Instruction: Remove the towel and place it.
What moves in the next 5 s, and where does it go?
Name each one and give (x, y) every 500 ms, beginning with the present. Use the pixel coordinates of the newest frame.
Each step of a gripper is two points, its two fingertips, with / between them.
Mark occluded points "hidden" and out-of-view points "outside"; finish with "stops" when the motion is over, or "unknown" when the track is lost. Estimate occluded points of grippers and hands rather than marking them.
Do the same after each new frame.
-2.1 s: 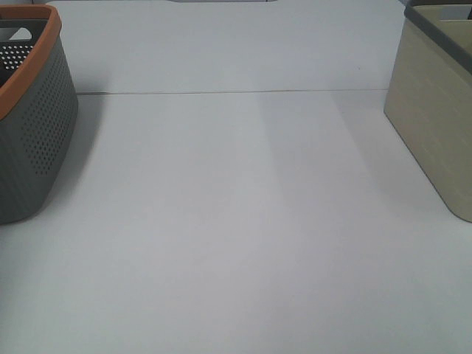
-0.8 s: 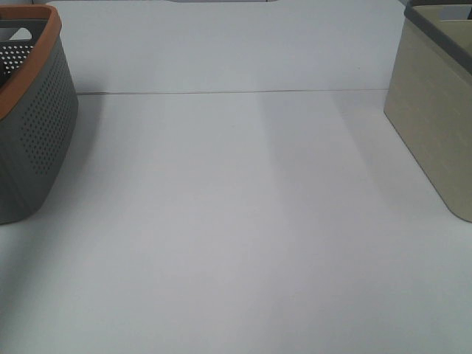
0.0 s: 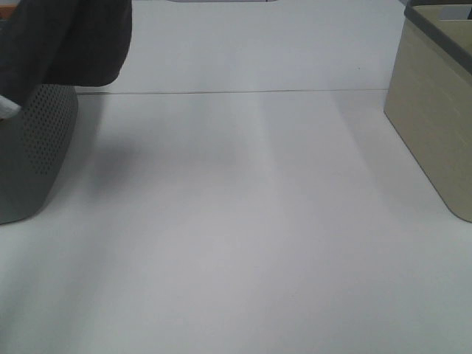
dark navy towel: (65, 43) (207, 63) (200, 68) (180, 73) (162, 74) (150, 74) (159, 75) (173, 75) (186, 75) (195, 75) (197, 76)
right gripper: outside outside outside outside outside (421, 118)/(425, 100) (379, 91)/(382, 75) (331, 91)/(337, 75) (249, 120)/(264, 103) (179, 135)/(210, 120) (153, 122)/(203, 117)

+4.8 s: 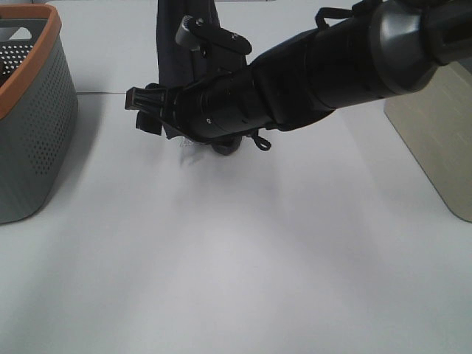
dark navy towel: (195, 75) (200, 77) (200, 77) (202, 77) (200, 77) (198, 77) (205, 84) (248, 71) (220, 72) (234, 72) (255, 53)
right gripper: (151, 125)/(201, 117) (155, 117)/(206, 118) (163, 121)/(206, 122) (179, 127)/(205, 127) (185, 125)/(202, 126) (192, 124)/(198, 124) (234, 97)/(238, 97) (292, 58)/(296, 58) (308, 50)/(313, 50) (310, 36)/(314, 36) outside

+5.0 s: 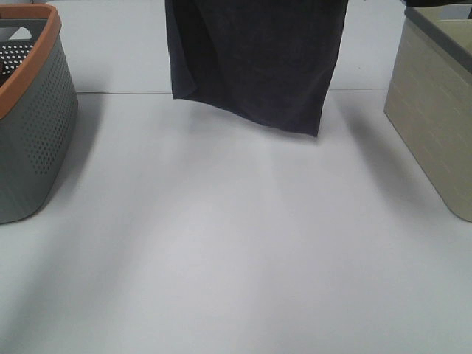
dark navy towel: (255, 53) (263, 41) (252, 44) (249, 36) (240, 67) (231, 100) (229, 125) (235, 145) (242, 177) (244, 186) (244, 186)
left gripper: outside outside outside outside outside (160, 113)/(164, 112) (148, 130)/(153, 129) (147, 168)/(153, 167) (129, 178)/(166, 188) (123, 168)/(173, 179) (123, 153)/(179, 161)
right gripper: outside outside outside outside outside (301, 107)/(305, 105) (305, 124)/(309, 122) (314, 158)/(318, 155) (310, 182)/(338, 184) (319, 200)/(358, 204) (334, 215)/(379, 220)

